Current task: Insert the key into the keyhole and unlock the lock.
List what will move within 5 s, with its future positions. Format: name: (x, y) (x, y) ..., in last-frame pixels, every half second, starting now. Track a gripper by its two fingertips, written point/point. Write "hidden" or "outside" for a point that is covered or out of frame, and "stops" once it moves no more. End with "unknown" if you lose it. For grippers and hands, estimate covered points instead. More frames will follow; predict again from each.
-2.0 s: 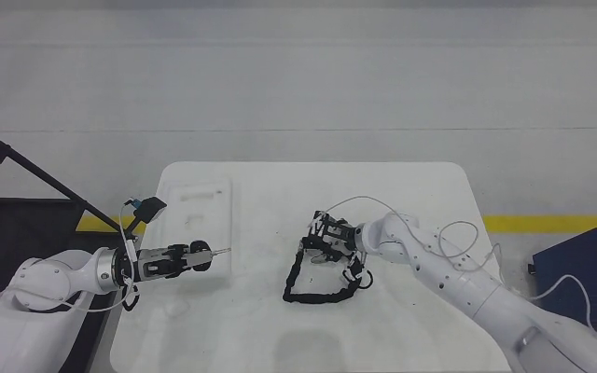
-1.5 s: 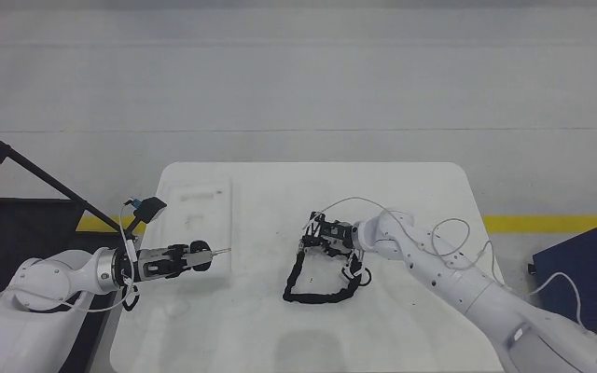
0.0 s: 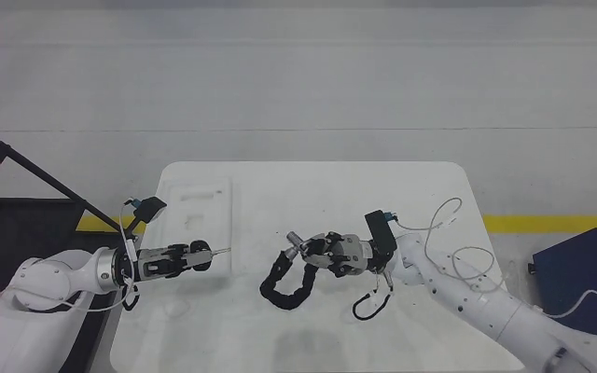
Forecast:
black chain lock: (291, 273) (299, 272) (301, 283) (279, 310) (280, 310) (281, 310) (309, 308) (298, 310) (301, 288) (299, 282) (298, 283)
robot's right gripper: (303, 252)/(302, 250) (302, 253)/(301, 252) (309, 259)/(308, 257) (291, 286)/(291, 284) (291, 286)/(291, 284) (277, 301)/(277, 299) (310, 269)/(310, 266) (304, 284)/(304, 282) (295, 269)/(295, 267) (296, 255)/(296, 253) (297, 257)/(297, 256)

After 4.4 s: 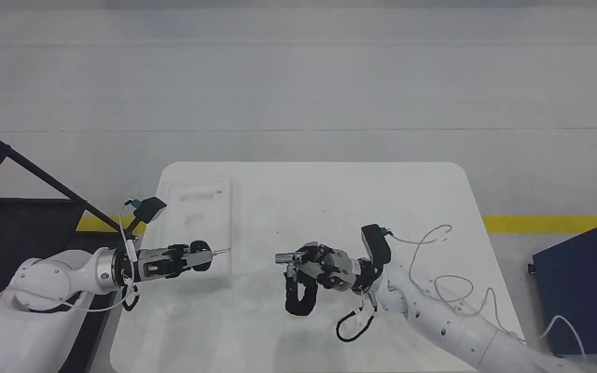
black chain lock: (299, 282) (298, 283) (297, 284) (291, 287) (299, 273) (297, 300) (298, 297) (292, 295) (300, 298) (311, 302) (303, 286)
robot's right gripper: (295, 257)/(294, 256) (297, 257)/(297, 256) (297, 257)/(297, 256) (290, 263)/(290, 262) (303, 250)/(303, 249) (308, 276)/(307, 274) (307, 278)/(306, 277) (295, 278)/(295, 277) (306, 278)/(306, 276) (330, 272)/(330, 270) (294, 262)/(294, 259)

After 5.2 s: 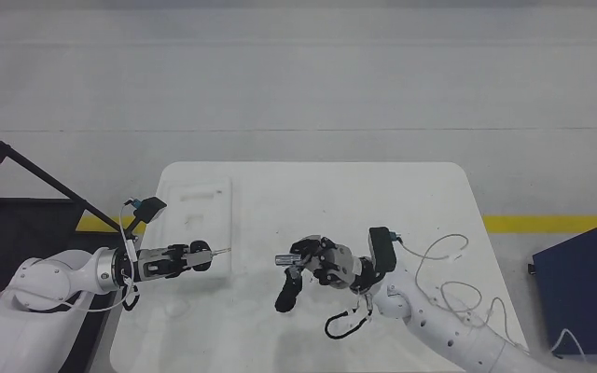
black chain lock: (295, 274) (300, 271) (305, 267) stops
key with black head: (204, 255) (204, 255) (204, 255) (204, 255) (204, 255) (208, 245) (214, 229) (215, 224) (232, 231) (253, 245) (264, 249)
robot's left gripper: (214, 255)/(214, 255) (214, 255)/(214, 255) (214, 255)/(214, 255) (214, 255)/(214, 255) (214, 255)/(214, 255) (218, 255)/(218, 255) (236, 239)/(236, 240) (225, 225)/(225, 225) (239, 235)/(240, 236) (259, 241)/(259, 242) (275, 250)/(275, 250)
robot's right gripper: (293, 248)/(293, 246) (299, 236)/(298, 234) (300, 236)/(300, 234) stops

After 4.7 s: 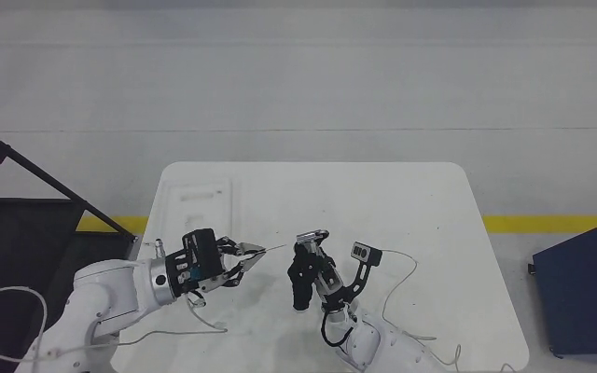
key with black head: (260, 251) (267, 247) (273, 244) (274, 244) (276, 245) (277, 245) (279, 247) (280, 243) stops
robot's left gripper: (268, 250)/(268, 250) (276, 245)/(276, 245) (278, 243)/(279, 244) (279, 243)/(280, 243) (280, 243)/(281, 244) (282, 244)/(282, 244) (284, 246)/(284, 247) (285, 243)/(285, 243) (291, 245)/(291, 245) stops

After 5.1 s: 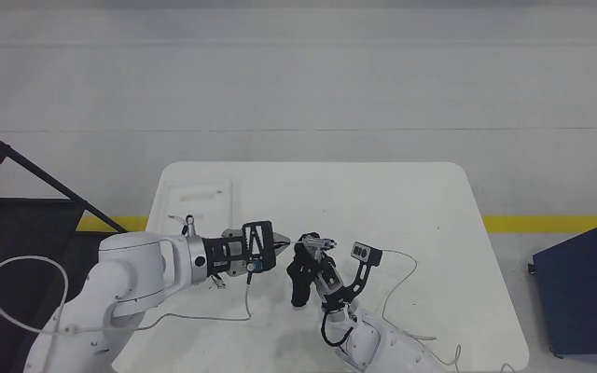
black chain lock: (305, 267) (301, 269) (302, 269) (303, 269) (301, 272) (299, 274) stops
key with black head: (285, 243) (282, 247) (280, 247) (279, 246) (278, 244) (277, 242) (285, 246) (285, 248) (285, 250) (291, 258) (295, 256)
robot's left gripper: (290, 241)/(290, 242) (289, 245)/(289, 246) (284, 244)/(284, 245) (282, 243)/(282, 244) (284, 245)/(284, 246) (283, 239)/(283, 239) (291, 248)/(291, 249) (291, 249)/(291, 250) (301, 255)/(301, 256) (310, 267)/(310, 268) (317, 269)/(316, 270)
robot's right gripper: (304, 235)/(304, 234) (297, 238)/(296, 238) (296, 239)/(296, 239) (297, 240)/(296, 240) (292, 244)/(292, 244) stops

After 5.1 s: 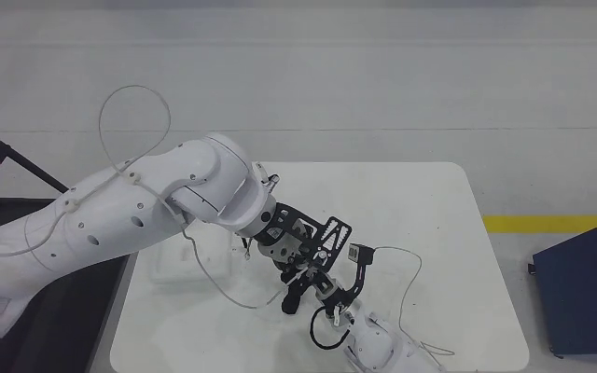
black chain lock: (298, 277) (298, 278) (298, 278) (299, 276) (302, 274) (308, 260) stops
key with black head: (296, 255) (290, 253) (286, 252) (287, 250) (293, 246) (288, 237) (288, 237) (289, 239) (291, 242) (294, 238) (296, 227)
robot's left gripper: (317, 267)/(317, 268) (316, 260)/(311, 268) (325, 227)/(288, 293) (303, 197)/(274, 269) (265, 206)/(243, 280) (265, 199)/(255, 271) (279, 230)/(274, 257) (288, 239)/(285, 256) (293, 247)/(293, 248) (299, 239)/(299, 239) (308, 228)/(308, 228)
robot's right gripper: (292, 244)/(292, 244) (292, 244)/(292, 244) (292, 244)/(292, 244) (292, 243)/(292, 243) (303, 241)/(303, 241) (298, 231)/(298, 232) stops

